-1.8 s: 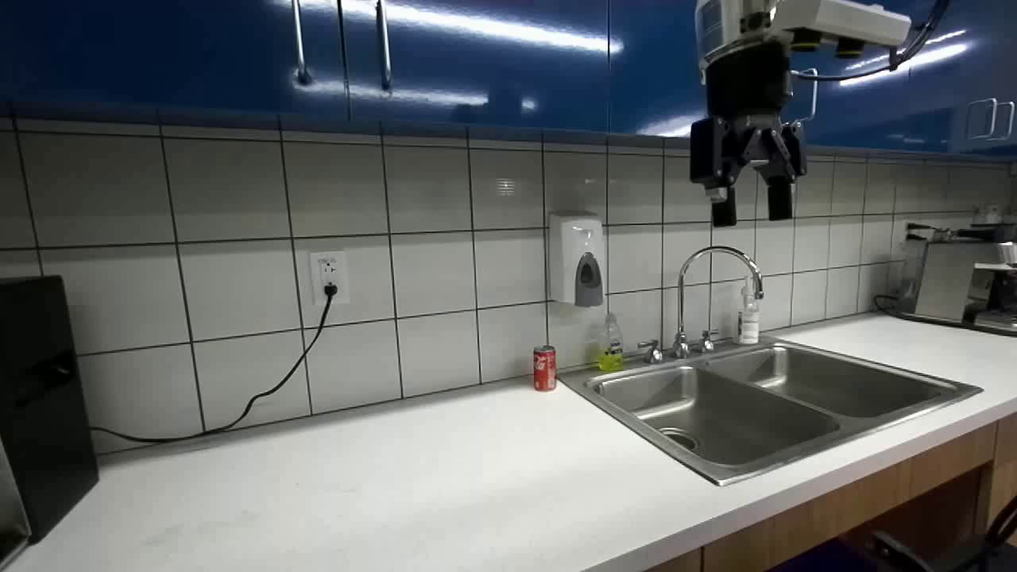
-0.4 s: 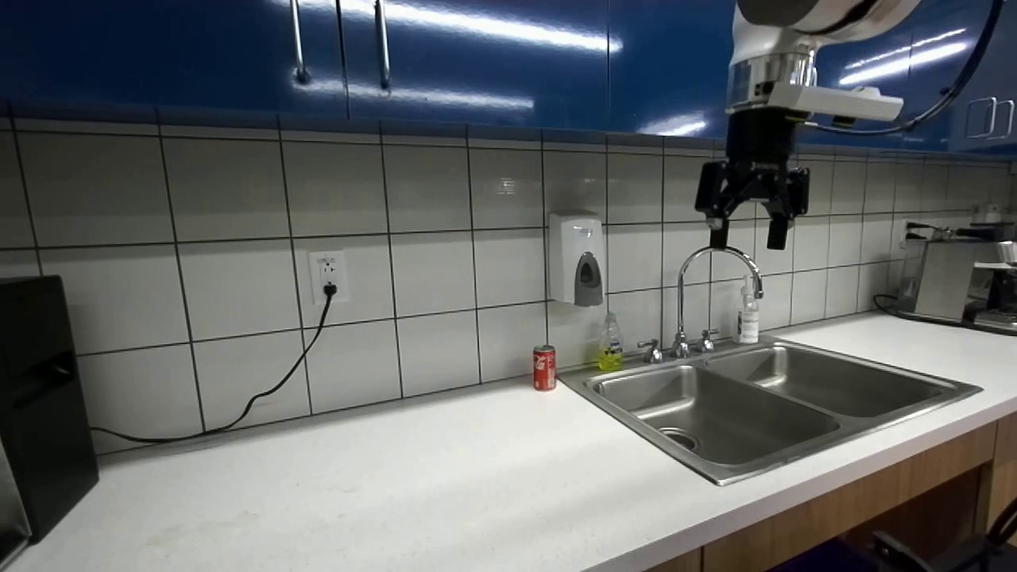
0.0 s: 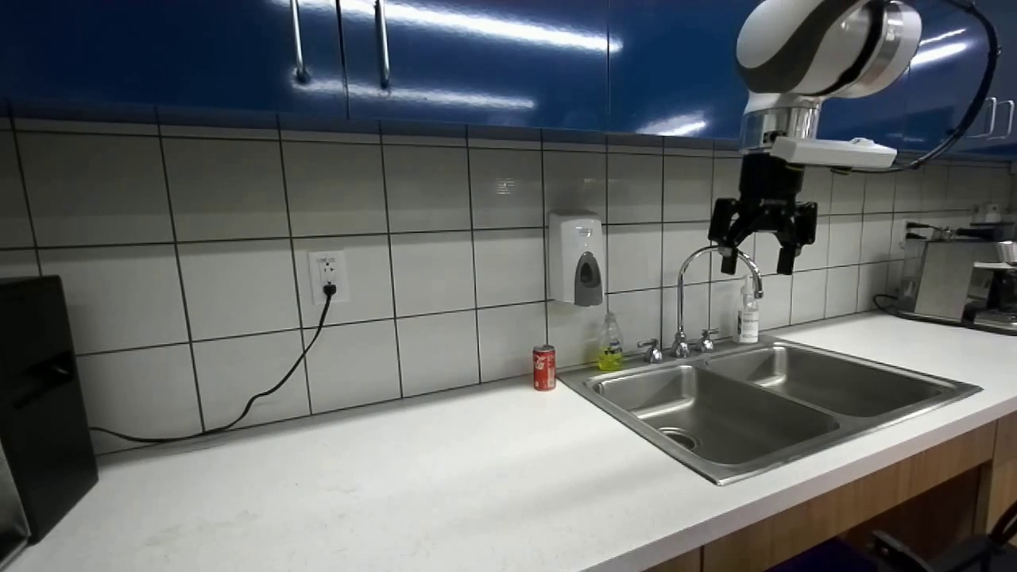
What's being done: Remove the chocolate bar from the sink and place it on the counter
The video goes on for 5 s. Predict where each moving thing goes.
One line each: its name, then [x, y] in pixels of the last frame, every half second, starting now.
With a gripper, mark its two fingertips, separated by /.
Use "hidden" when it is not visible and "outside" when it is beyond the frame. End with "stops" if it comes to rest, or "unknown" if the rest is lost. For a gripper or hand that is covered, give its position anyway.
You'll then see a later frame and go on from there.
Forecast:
gripper: [781, 273]/[732, 274] [788, 308]/[739, 309] [782, 340]/[735, 343] [787, 369]/[740, 371] [784, 388]/[738, 391] [762, 407]/[720, 412] [757, 427]/[715, 432] [756, 445]/[715, 450] [756, 445]/[715, 451] [746, 448]/[705, 454] [743, 451]/[701, 456]

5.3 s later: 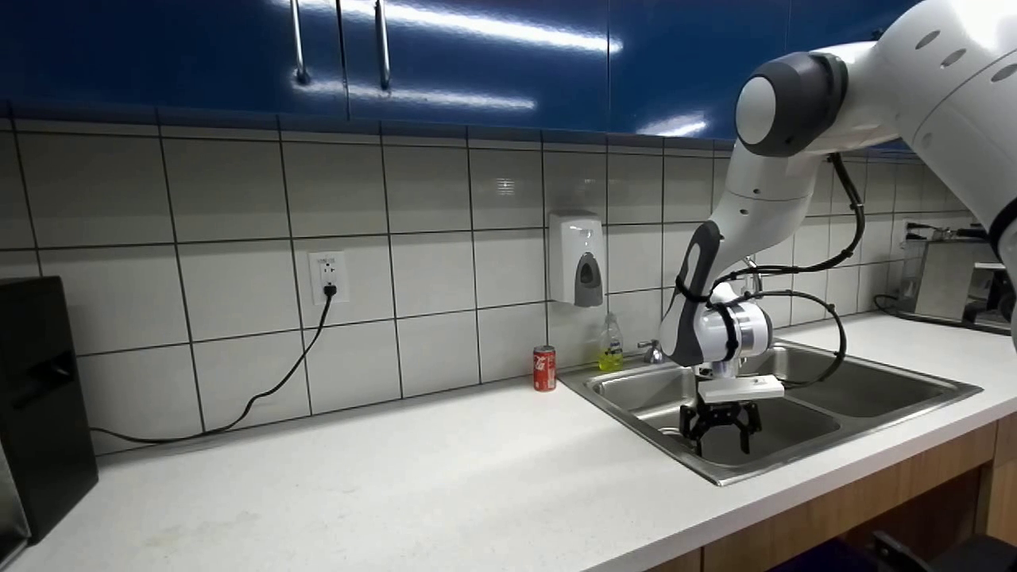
gripper: [743, 451]/[702, 457] [743, 450]/[705, 459] [741, 450]/[710, 464] [741, 447]/[717, 463] [734, 448]/[720, 467] [720, 447]/[712, 467] [719, 456]/[717, 476] [718, 459]/[719, 479] [718, 464]/[720, 484] [719, 474]/[720, 484] [718, 475]/[719, 482]

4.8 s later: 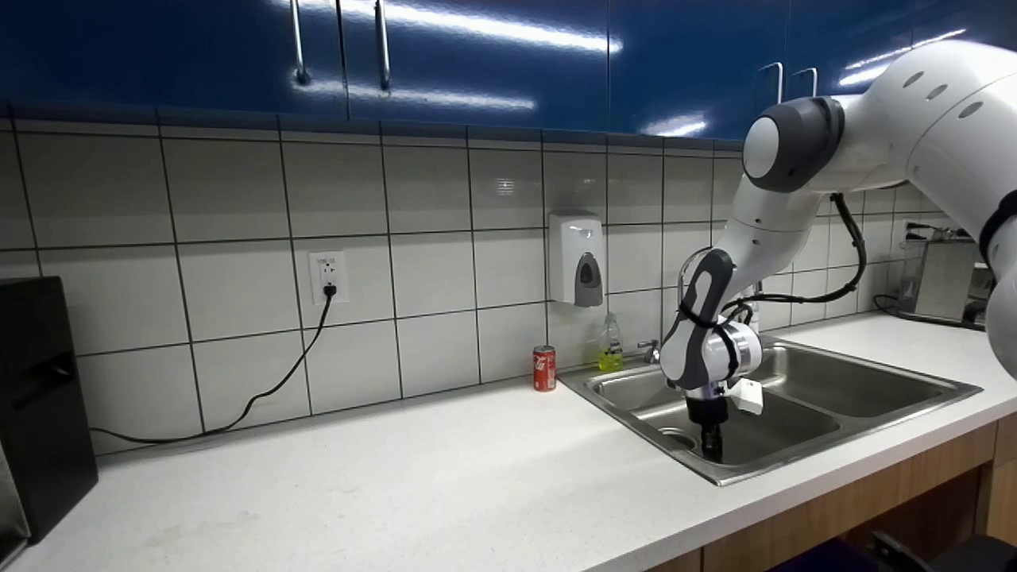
purple chocolate bar: hidden hidden [698, 458] [695, 434] [700, 409] [696, 391] [670, 414] [645, 438] [629, 455] [626, 462] [623, 468]
gripper: [719, 476]/[719, 483] [717, 474]/[717, 481] [708, 460]/[706, 466] [706, 434]/[704, 440] [714, 409]/[711, 414] [710, 390]/[708, 396] [685, 407]/[684, 414] [654, 433]/[654, 441] [638, 460]/[638, 469] [635, 463]/[635, 479] [634, 450]/[632, 483]

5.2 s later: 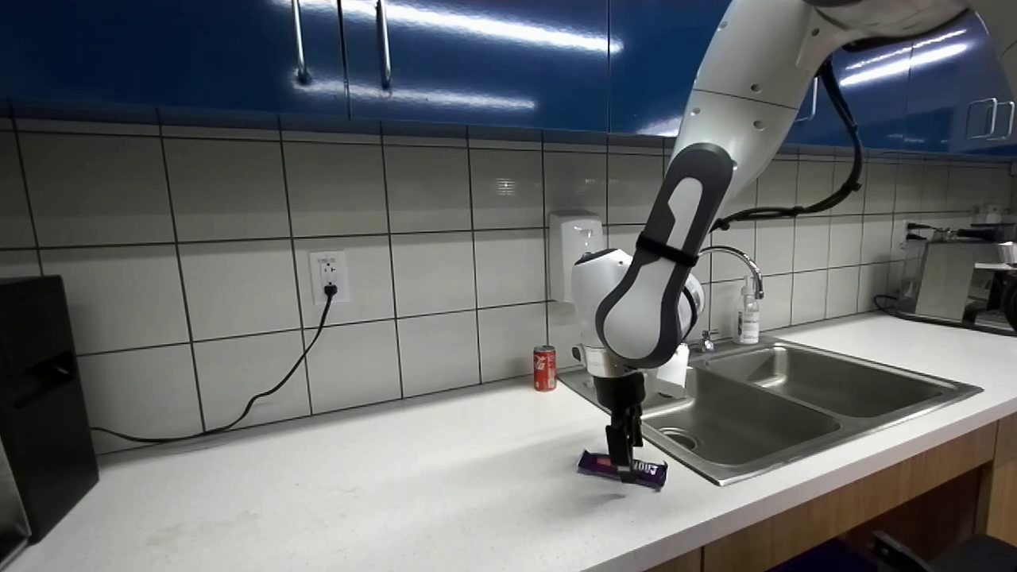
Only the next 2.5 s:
gripper: [634, 446]/[630, 480] [646, 438]/[634, 469] [676, 432]/[647, 456] [704, 430]/[662, 448] stops

